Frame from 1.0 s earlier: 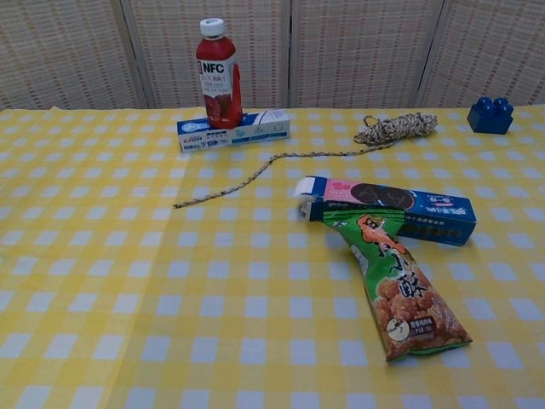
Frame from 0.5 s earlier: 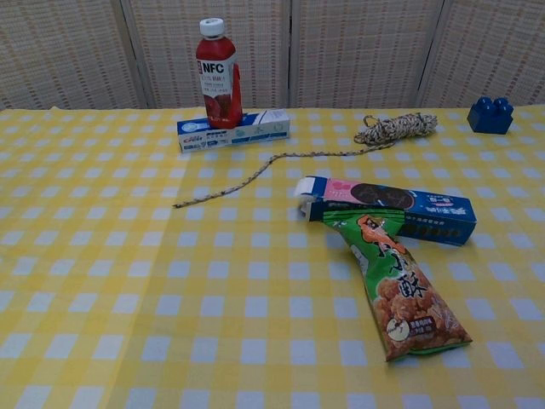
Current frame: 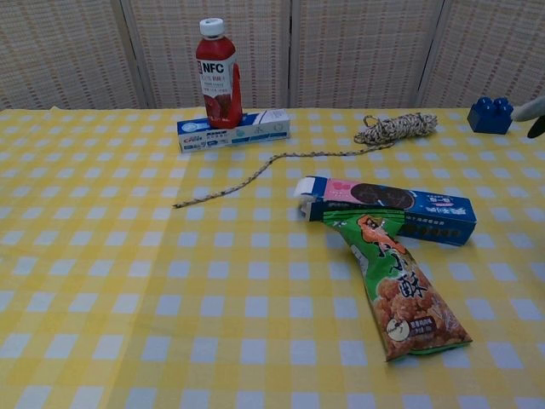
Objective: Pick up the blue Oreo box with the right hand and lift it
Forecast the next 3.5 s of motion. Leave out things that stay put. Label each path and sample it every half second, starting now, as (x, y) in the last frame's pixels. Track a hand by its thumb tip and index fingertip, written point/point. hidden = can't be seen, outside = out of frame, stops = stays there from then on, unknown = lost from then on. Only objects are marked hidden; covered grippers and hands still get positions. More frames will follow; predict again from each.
blue Oreo box: (388, 210) (388, 210) (388, 210) (386, 207) (381, 187) (354, 94) (322, 59) (286, 94)
right robot hand: (543, 198)/(513, 117) (466, 222)/(424, 147) (437, 231)/(403, 166) (441, 230)/(421, 185) (437, 200)/(419, 162) (387, 85)/(377, 39) (353, 38)/(347, 2) (325, 79)/(324, 20)

